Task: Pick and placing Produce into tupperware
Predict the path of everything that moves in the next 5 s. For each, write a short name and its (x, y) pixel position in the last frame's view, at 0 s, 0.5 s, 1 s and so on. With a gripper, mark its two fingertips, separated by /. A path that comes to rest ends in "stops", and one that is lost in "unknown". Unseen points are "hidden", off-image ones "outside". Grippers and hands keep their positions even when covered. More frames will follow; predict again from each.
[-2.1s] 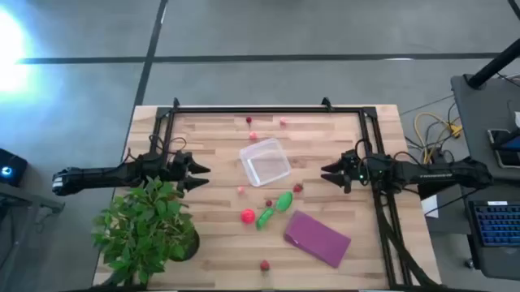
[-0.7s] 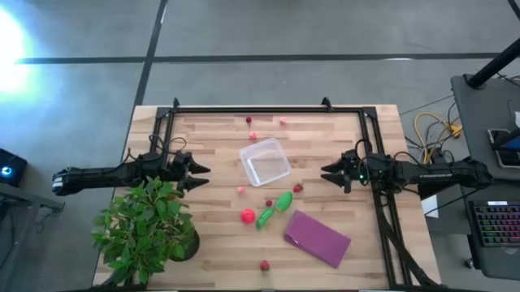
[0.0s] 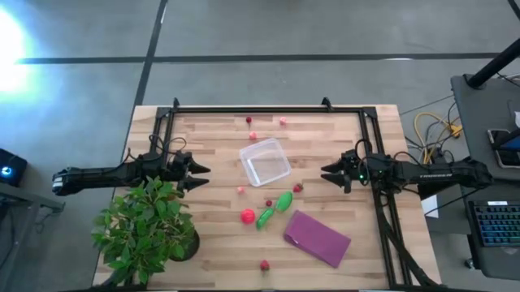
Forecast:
left gripper: (210, 170)/(210, 181) (210, 170)/(210, 181) (206, 152)/(210, 165) (201, 143)/(205, 157) (201, 142)/(200, 147) (200, 145)/(200, 147) (194, 155)/(192, 156) (192, 163)/(189, 164) (198, 167)/(195, 167) (200, 170)/(194, 170) (206, 170)/(195, 172)

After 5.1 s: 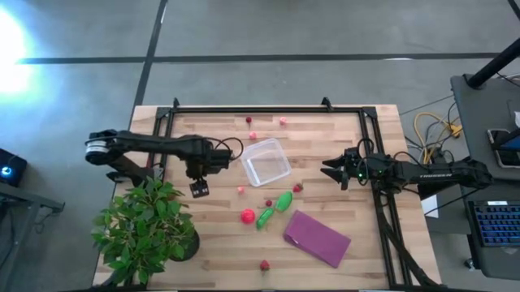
left gripper: (207, 170)/(195, 173) (205, 170)/(189, 176) (200, 173)/(185, 176) (196, 176)/(181, 176) (191, 178)/(176, 176) (190, 180)/(176, 177) (189, 182)/(175, 178) (189, 182)/(177, 178) (190, 181)/(179, 177) (212, 176)/(200, 175) (216, 173)/(202, 172)

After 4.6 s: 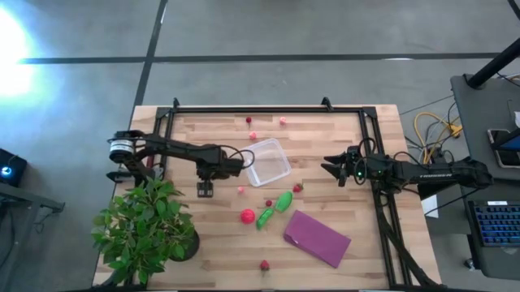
left gripper: (216, 175)/(203, 174) (216, 173)/(201, 172) (199, 178)/(184, 174) (188, 180)/(174, 174) (185, 181)/(172, 174) (183, 181)/(171, 175) (183, 180)/(173, 175) (195, 175)/(184, 172) (223, 161)/(212, 163) (247, 153)/(237, 157) (258, 151)/(245, 157)

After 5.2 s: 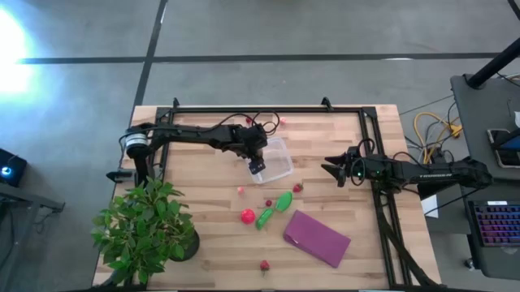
left gripper: (259, 152)/(245, 157) (259, 145)/(244, 152) (238, 145)/(224, 151) (238, 126)/(225, 134) (236, 173)/(220, 173) (241, 184)/(225, 182) (243, 188)/(228, 186) (244, 190)/(232, 188) (244, 190)/(235, 189) stops

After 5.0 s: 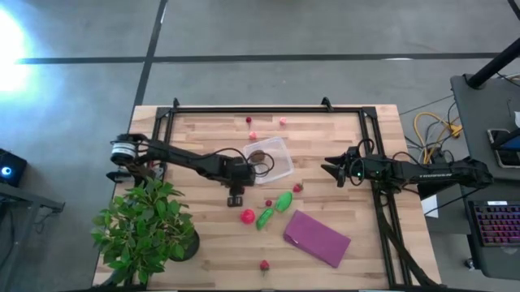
small pink berry: (241, 187) hidden hidden (270, 171) stops
left gripper: (244, 187)/(237, 187) (253, 167)/(246, 168) (258, 157)/(248, 159) (256, 144)/(243, 147) (249, 111)/(238, 118) (250, 113)/(240, 120) stops

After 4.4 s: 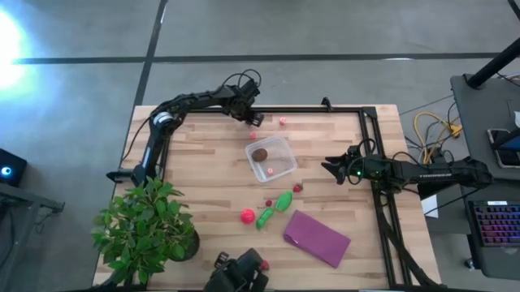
left gripper: (250, 116)/(242, 122) (251, 116)/(243, 122) (251, 116)/(243, 122) (251, 116)/(244, 122) (250, 117)/(244, 122) (250, 118)/(245, 122) (255, 118)/(250, 122) (266, 138)/(261, 142) (271, 148)/(262, 153) (265, 141)/(256, 147) (259, 134)/(250, 140)

